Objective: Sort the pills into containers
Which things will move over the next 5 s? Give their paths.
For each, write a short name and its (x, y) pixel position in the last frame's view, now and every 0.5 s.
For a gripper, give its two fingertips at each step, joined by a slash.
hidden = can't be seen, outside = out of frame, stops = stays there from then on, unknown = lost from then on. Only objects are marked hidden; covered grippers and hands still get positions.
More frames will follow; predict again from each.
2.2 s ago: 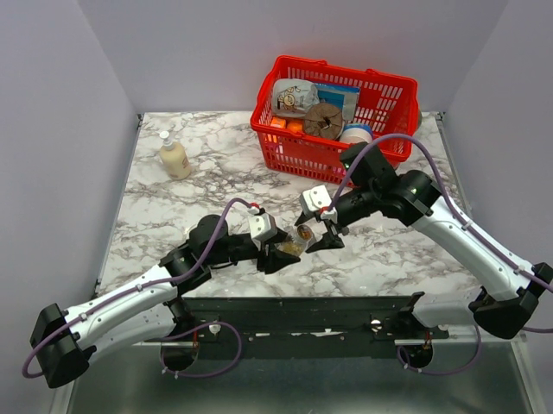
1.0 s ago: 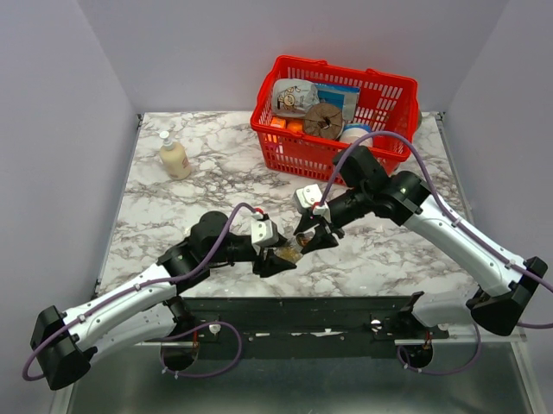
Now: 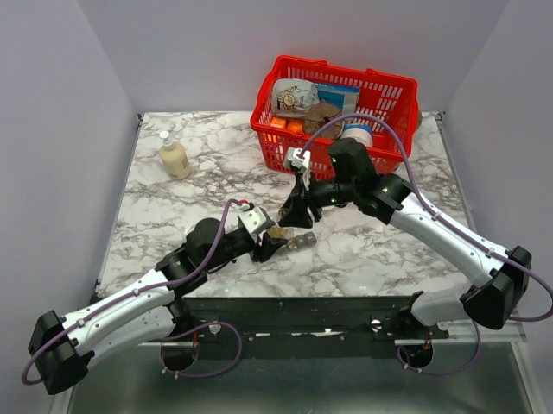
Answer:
clear pill bottle: (280, 224) (285, 230) (295, 244) (296, 245) (282, 221) (280, 214) (292, 235) (296, 243) (281, 226) (276, 221) (284, 234)
robot's left gripper: (277, 222)/(288, 238) (285, 227)/(292, 245) (296, 243)/(297, 262) (297, 246)/(297, 265) (280, 217)/(289, 232) (279, 205)/(289, 221) (296, 236)/(296, 254) (299, 244)/(297, 261) (278, 220)/(287, 235) (273, 208)/(284, 223) (289, 237)/(290, 255)
robot's right gripper: (278, 225)/(281, 211) (294, 232)/(288, 201) (316, 260)/(295, 227) (304, 249)/(295, 235) (284, 217)/(285, 205) (291, 206)/(294, 178) (315, 250)/(294, 216) (304, 245)/(295, 231) (282, 222)/(282, 209) (279, 219)/(280, 192) (314, 252)/(293, 217)

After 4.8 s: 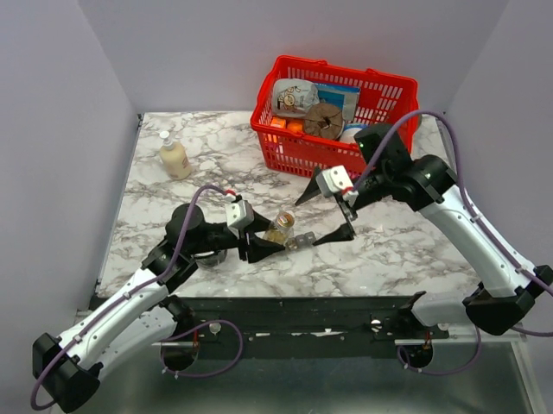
clear pill bottle: (280, 229) (291, 242) (283, 235) (277, 224) (275, 218) (273, 217) (269, 215) (266, 211) (268, 213) (275, 225) (280, 235)
robot's left gripper: (281, 228)/(286, 246) (294, 244)/(291, 262) (284, 233)/(287, 250) (268, 212)/(278, 226) (274, 215)/(283, 232) (278, 220)/(285, 236) (269, 214)/(278, 229) (260, 208)/(272, 220) (262, 204)/(274, 217) (277, 225)/(282, 243) (282, 235)/(283, 252)
robot's right gripper: (312, 242)/(296, 205) (307, 255)/(290, 229) (288, 237)/(282, 223) (272, 225)/(275, 204) (280, 234)/(276, 207) (277, 223)/(276, 211) (268, 215)/(267, 204) (260, 207)/(263, 198) (262, 211)/(264, 186) (293, 236)/(276, 203) (286, 239)/(277, 224)

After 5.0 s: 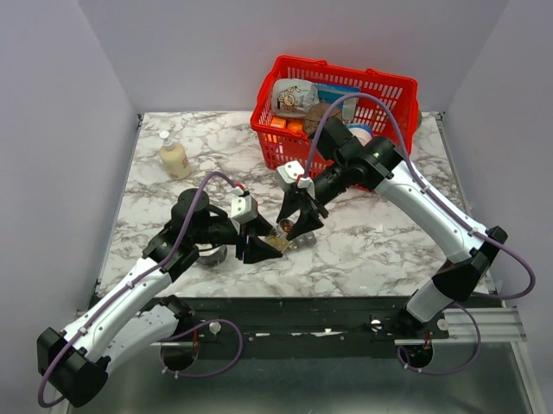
clear pill bottle: (280, 235) (274, 231) (266, 214) (264, 209) (274, 227) (280, 236) (276, 231) (265, 215) (260, 204) (273, 230) (278, 238)
robot's left gripper: (282, 234)/(283, 252) (276, 230)/(281, 247) (264, 212)/(274, 226) (263, 203)/(273, 219) (276, 223)/(280, 242) (284, 235)/(284, 254) (280, 230)/(282, 249) (265, 212)/(274, 228) (261, 203)/(272, 217) (276, 232)/(280, 250) (283, 237)/(283, 255)
robot's right gripper: (286, 238)/(277, 224) (278, 234)/(272, 220) (263, 215)/(265, 204) (261, 220)/(263, 198) (294, 240)/(277, 204) (296, 247)/(279, 221) (285, 237)/(276, 222) (269, 218)/(267, 204) (259, 213)/(265, 190) (301, 243)/(281, 207) (291, 252)/(273, 227)

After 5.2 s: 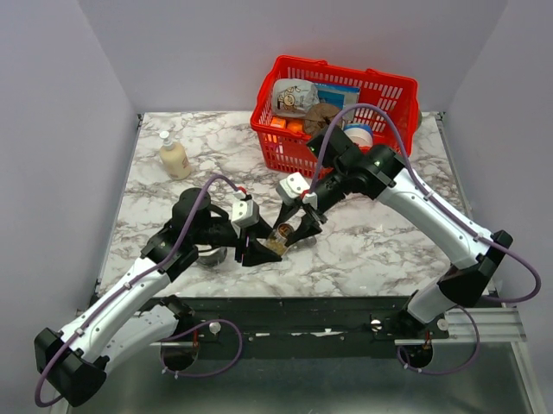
clear pill bottle: (279, 239) (267, 225) (260, 214) (258, 208) (259, 208) (258, 210) (246, 202) (232, 185) hidden hidden (219, 191)
robot's left gripper: (282, 238)/(283, 256) (268, 223)/(275, 240) (260, 207)/(271, 223) (260, 205)/(271, 221) (262, 205)/(272, 221) (263, 207)/(273, 223) (235, 204)/(257, 231) (161, 207)/(197, 220) (153, 212)/(190, 222) stops
robot's right gripper: (284, 244)/(274, 230) (267, 231)/(262, 216) (257, 218)/(256, 199) (261, 218)/(260, 195) (263, 221)/(260, 201) (261, 220)/(259, 204) (251, 213)/(250, 198) (221, 182)/(227, 169) (217, 189)/(224, 177) (212, 196)/(219, 181) (209, 198)/(220, 176)

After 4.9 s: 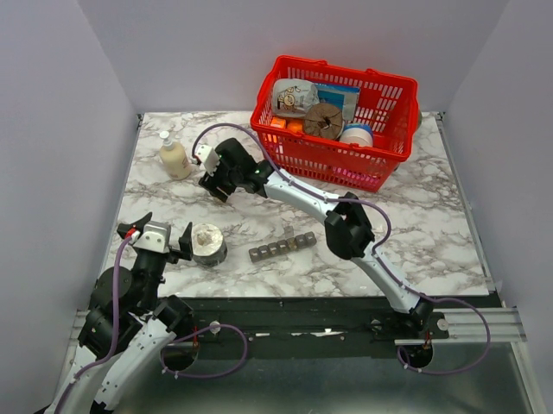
robot's left gripper: (154, 212)/(191, 222) (161, 212)/(197, 223) (237, 219)/(253, 247) (269, 246)/(269, 273) (267, 246)/(267, 267) (270, 246)/(270, 260) stops
robot's right gripper: (210, 196)/(219, 178) (202, 185)/(212, 158) (265, 211)/(266, 187) (286, 220)/(287, 214) (288, 216)/(289, 211) (289, 221)/(290, 217) (291, 233)/(292, 229) (295, 245)/(296, 242) (293, 241)/(293, 239) (292, 247)/(292, 245) (294, 240)/(295, 236)

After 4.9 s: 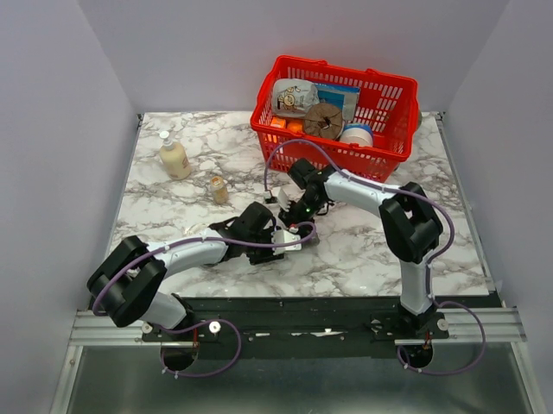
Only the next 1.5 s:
robot's left gripper: (270, 246)/(271, 259) (270, 229)/(274, 258) (252, 196)/(271, 226) (218, 162)/(250, 183)
robot's right gripper: (292, 244)/(293, 242) (308, 243)/(308, 233) (349, 204)/(363, 171) (414, 140)/(455, 130)

